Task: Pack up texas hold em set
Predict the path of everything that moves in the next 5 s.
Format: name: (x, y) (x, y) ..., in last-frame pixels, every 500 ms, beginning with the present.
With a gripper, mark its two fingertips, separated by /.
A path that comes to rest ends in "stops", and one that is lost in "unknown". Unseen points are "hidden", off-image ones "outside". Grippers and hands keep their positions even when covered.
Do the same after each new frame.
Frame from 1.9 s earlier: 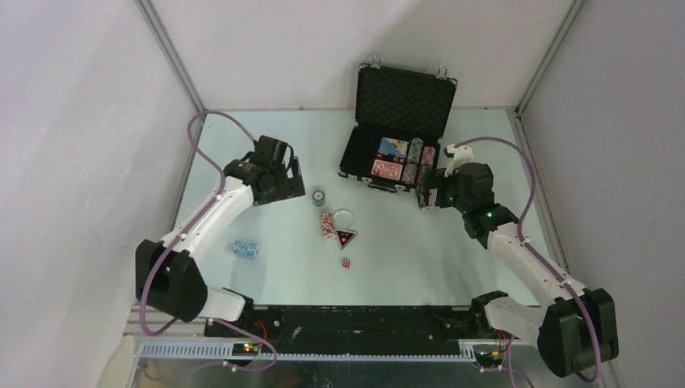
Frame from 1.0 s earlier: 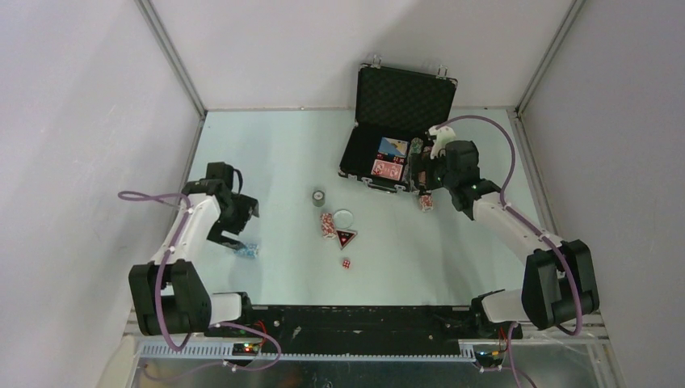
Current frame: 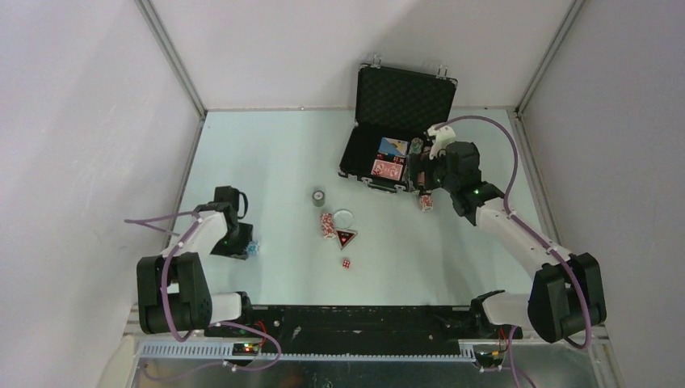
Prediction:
light blue chip stack: (246, 248) (247, 242) (268, 202) (308, 167) (335, 146) (347, 146) (349, 159) stops
robot's left gripper: (245, 257)/(248, 242) (247, 245)/(250, 237) (267, 202)/(274, 195) (311, 155)/(320, 152) (333, 140)/(342, 141) (350, 138)/(358, 139) (350, 157)/(357, 158) (340, 151)/(360, 155) (318, 131)/(345, 139) (304, 155)/(332, 163) (270, 148)/(302, 152)
robot's right gripper: (405, 174)/(433, 166) (403, 180)/(431, 170) (404, 178)/(432, 168) (417, 176)/(448, 170) (426, 176)/(456, 173) (425, 175)/(456, 173) (426, 176)/(456, 175) (425, 176)/(455, 176) (411, 177)/(441, 173) (397, 183)/(426, 177) (400, 186)/(429, 184)

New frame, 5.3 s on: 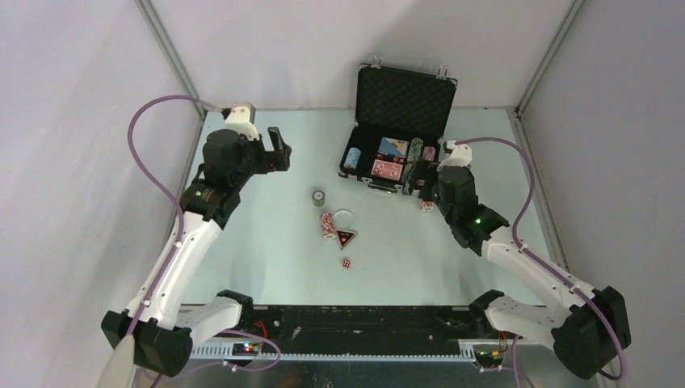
long red-white chip stack: (327, 224) (327, 224) (327, 224) (327, 224) (324, 226) (320, 215) (318, 201) hidden hidden hidden (360, 137)
robot's left gripper: (258, 149)/(290, 148) (274, 192)/(300, 184) (301, 202)/(326, 196) (314, 215)/(334, 209) (314, 229)/(334, 225) (316, 227)/(322, 227) (329, 161)/(336, 161) (345, 126)/(352, 127) (351, 124)/(357, 127) (356, 126)/(361, 129) (352, 128)/(367, 135)
robot's right gripper: (405, 175)/(435, 178) (405, 207)/(435, 209) (395, 212)/(424, 211) (399, 205)/(428, 206) (407, 217)/(435, 220) (410, 212)/(438, 213) (405, 210)/(434, 207) (404, 207)/(432, 202) (406, 204)/(434, 200) stops

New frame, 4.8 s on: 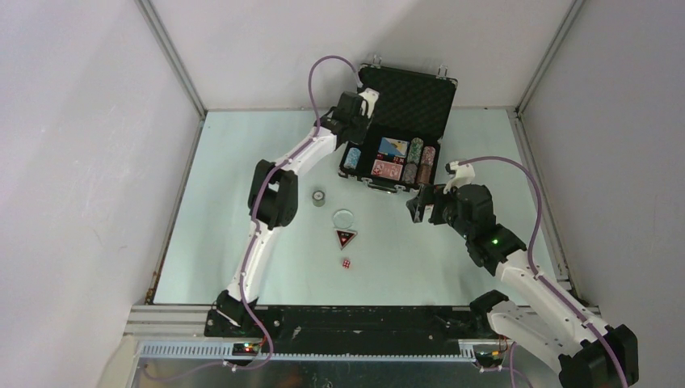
grey-green chip stack: (318, 198) (318, 198) (318, 198) (318, 198) (318, 198) (318, 198) (321, 196) (329, 192) (351, 187) (365, 183) (370, 184)
robot's left gripper: (356, 131)/(363, 135) (346, 124)/(368, 133) (309, 139)/(338, 143) (307, 178)/(330, 180) (308, 189)/(329, 191) (310, 194)/(327, 195) (314, 198)/(325, 198) (324, 191)/(335, 191) (347, 186)/(354, 182) (368, 182)/(372, 177) (369, 183)/(373, 178)
robot's right gripper: (408, 202)/(435, 199) (409, 202)/(436, 199) (407, 205)/(434, 201) (407, 209)/(433, 206) (407, 209)/(434, 207) (407, 210)/(434, 208) (403, 212)/(430, 209) (385, 214)/(409, 207) (370, 208)/(394, 202) (366, 199)/(388, 196) (361, 191)/(383, 188)

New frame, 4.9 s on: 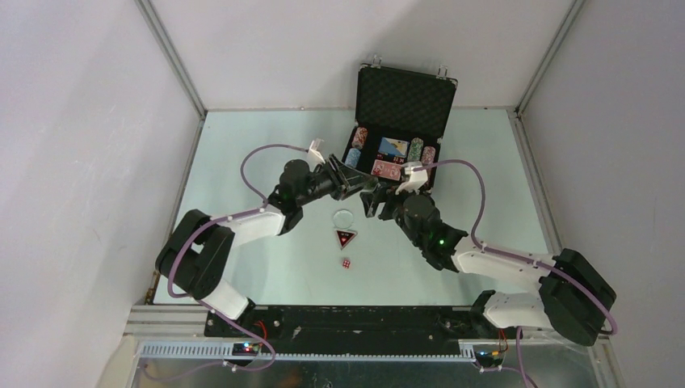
grey-green chip stack: (369, 183) (370, 185) (373, 186) (383, 190) (380, 185) (368, 173) (364, 169) stops
robot's left gripper: (369, 183)/(373, 178) (368, 187)/(372, 181) (355, 190)/(368, 181) (313, 179)/(334, 173) (293, 194)/(316, 188) (295, 192)/(314, 189) (297, 192)/(316, 189) (282, 188)/(302, 181) stops
robot's right gripper: (362, 193)/(384, 190) (361, 188)/(375, 186) (363, 191)/(373, 189) (388, 190)/(397, 188) (379, 192)/(387, 188) (367, 178)/(374, 172) (363, 173)/(369, 166) (363, 170)/(368, 163) (363, 170)/(367, 162) (363, 171)/(368, 160) (363, 166)/(378, 145)

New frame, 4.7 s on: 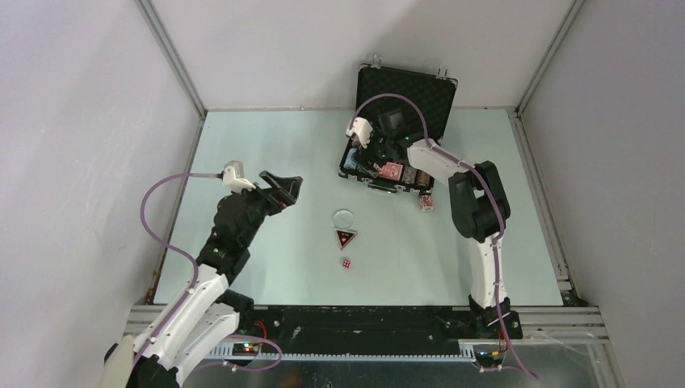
short red-white chip stack: (426, 201) (426, 201) (426, 201) (426, 201) (426, 201) (420, 201) (400, 182) (378, 161) (373, 151) (368, 143) (368, 151)
robot's left gripper: (278, 187)/(299, 177) (279, 192)/(301, 181) (297, 201)/(318, 199) (295, 199)/(317, 202) (292, 199)/(315, 202) (288, 198)/(312, 201) stops
robot's right gripper: (362, 170)/(372, 149) (368, 158)/(394, 143) (421, 198)/(448, 197) (421, 208)/(441, 209) (420, 205)/(434, 206) (416, 200)/(427, 201) (398, 202)/(409, 201) (374, 155)/(384, 158) (366, 139)/(375, 144) (367, 134)/(375, 141) (363, 136)/(377, 148)

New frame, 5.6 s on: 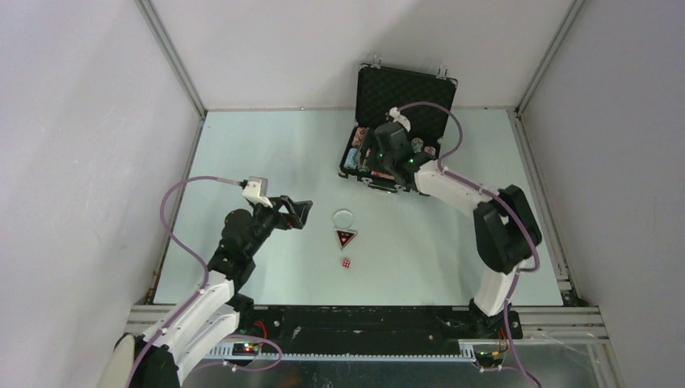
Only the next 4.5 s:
red die: (346, 263) (346, 263) (346, 263) (346, 263) (346, 263) (347, 259) (359, 230) (386, 172) (394, 158) (395, 159)
robot's left gripper: (285, 198)/(309, 201) (284, 197)/(309, 200) (283, 196)/(308, 198) (269, 198)/(295, 194) (269, 198)/(294, 194) (269, 198)/(294, 194) (268, 199)/(294, 195) (268, 205)/(294, 203) (275, 205)/(301, 206) (281, 204)/(305, 207)
robot's right gripper: (355, 158)/(375, 164) (360, 221)/(376, 222) (348, 255)/(361, 255) (344, 261)/(359, 262) (343, 261)/(354, 262) (344, 261)/(350, 262) (362, 221)/(366, 222) (387, 156)/(391, 157) stops

